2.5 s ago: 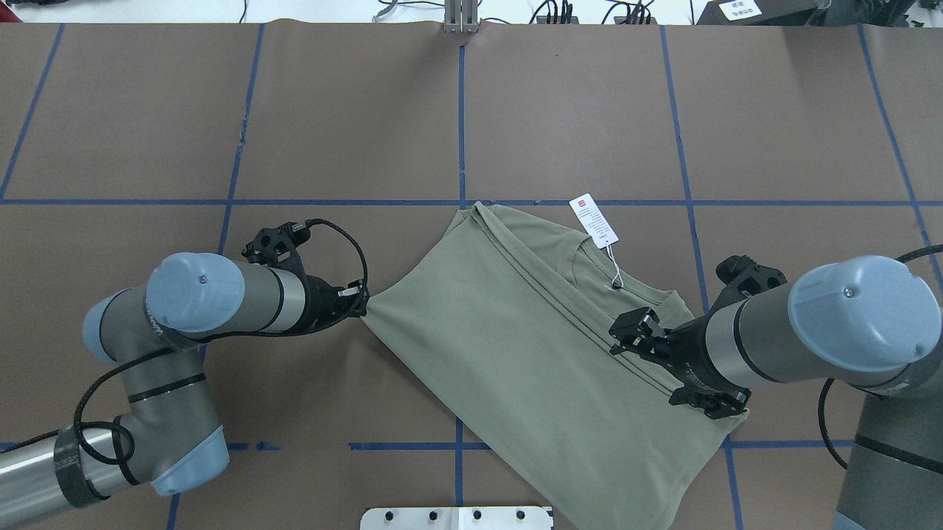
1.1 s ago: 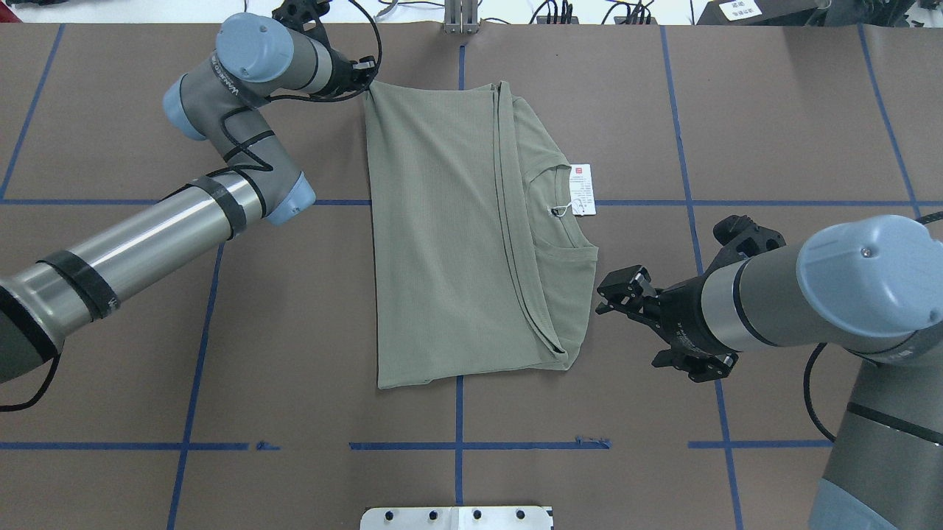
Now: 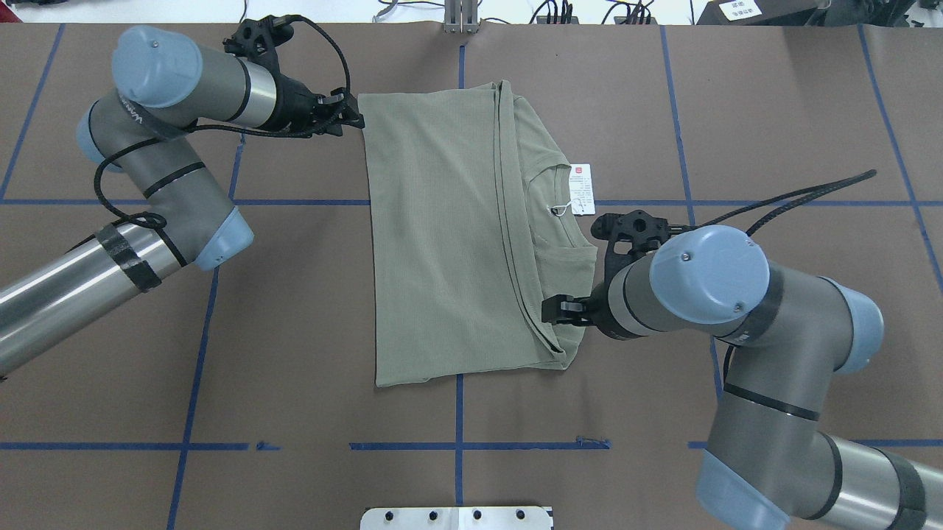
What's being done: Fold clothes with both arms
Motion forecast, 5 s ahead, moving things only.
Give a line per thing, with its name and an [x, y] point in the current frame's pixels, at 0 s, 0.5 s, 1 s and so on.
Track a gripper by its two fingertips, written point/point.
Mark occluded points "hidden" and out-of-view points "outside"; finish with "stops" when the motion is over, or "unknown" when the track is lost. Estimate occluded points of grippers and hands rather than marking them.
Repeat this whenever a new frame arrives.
robot's left gripper: [343, 129]/[363, 122] [332, 142]/[353, 135] [327, 147]/[348, 139] [327, 147]/[348, 139] [330, 147]/[351, 138] [331, 147]/[352, 138] [331, 146]/[352, 137] [332, 146]/[352, 137] [335, 145]/[356, 136] [339, 149]/[360, 139] [340, 152]/[361, 142]
robot's right gripper: [555, 318]/[615, 322] [533, 338]/[585, 318] [539, 349]/[565, 336] [551, 343]/[552, 343] [572, 334]/[574, 333] [582, 366]/[583, 366] [573, 358]/[593, 352] [551, 342]/[609, 347] [562, 331]/[611, 360] [559, 340]/[600, 368] [557, 335]/[594, 360]

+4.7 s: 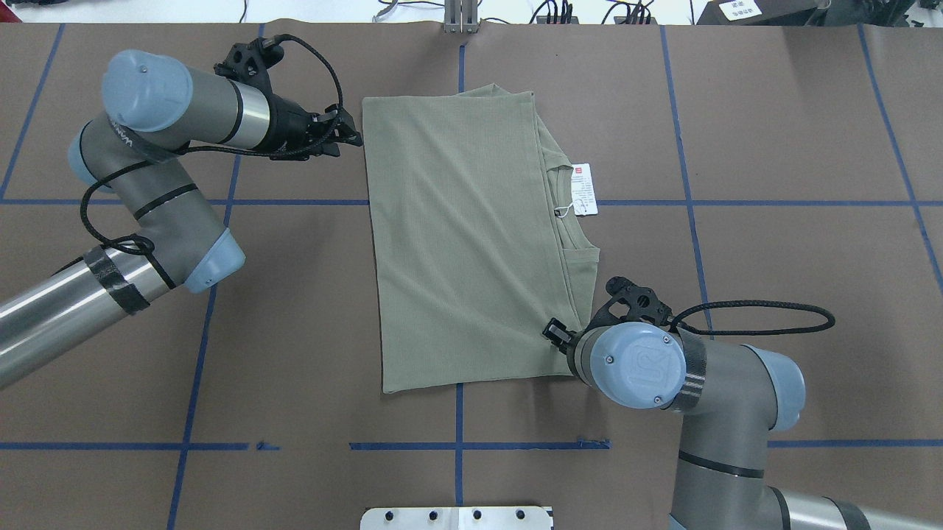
robot's left gripper: [339, 150]/[360, 141] [340, 152]/[361, 142] [339, 153]/[360, 143] [339, 153]/[360, 143] [339, 153]/[359, 143] [338, 155]/[358, 145] [354, 232]/[373, 217] [384, 337]/[407, 321] [377, 380]/[401, 365] [379, 398]/[400, 384] [390, 393]/[396, 390]
robot's right gripper: [558, 339]/[597, 367] [558, 334]/[595, 359] [559, 331]/[594, 354] [561, 335]/[587, 352] [571, 343]/[574, 344] [572, 338]/[575, 340] [579, 345]/[582, 347] [580, 351]/[582, 352] stops

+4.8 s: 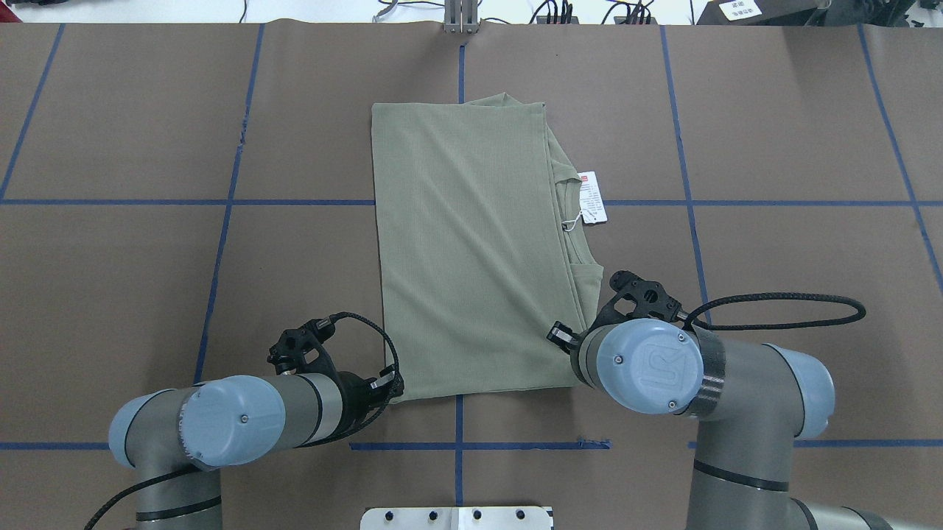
olive green T-shirt: [480, 249] [480, 249] [479, 275] [483, 314] [487, 299] [490, 264] [493, 249] [494, 241] stops
robot's left gripper: [383, 397]/[400, 386] [391, 388]/[392, 387] [340, 395]/[340, 395] [337, 410]/[338, 409] [366, 382]/[367, 381] [381, 258]/[382, 257] [396, 198]/[397, 197] [399, 168]/[400, 168] [362, 134]/[383, 124] [331, 129]/[352, 122] [199, 135]/[221, 137]
robot's right gripper: [579, 354]/[582, 355] [578, 354]/[580, 356] [567, 380]/[570, 382] [568, 446]/[571, 448] [579, 402]/[582, 404] [577, 290]/[580, 292] [579, 224]/[581, 226] [570, 199]/[572, 200] [588, 144]/[622, 151] [637, 117]/[691, 124] [771, 116]/[825, 115]

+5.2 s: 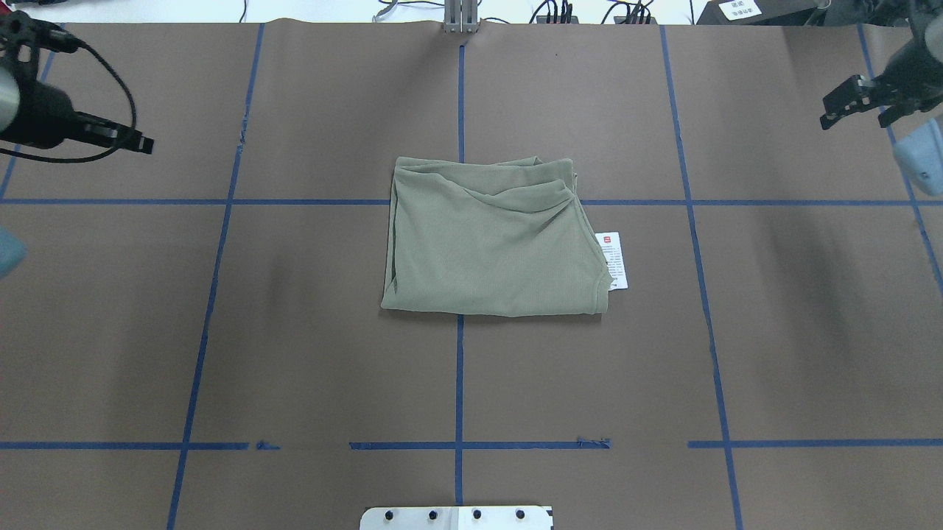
robot's left gripper: [133, 140]/[156, 145] outside/[5, 140] outside outside outside outside outside outside outside outside outside
robot's right gripper: [822, 126]/[876, 124] [905, 163]/outside outside outside outside outside outside outside outside outside outside

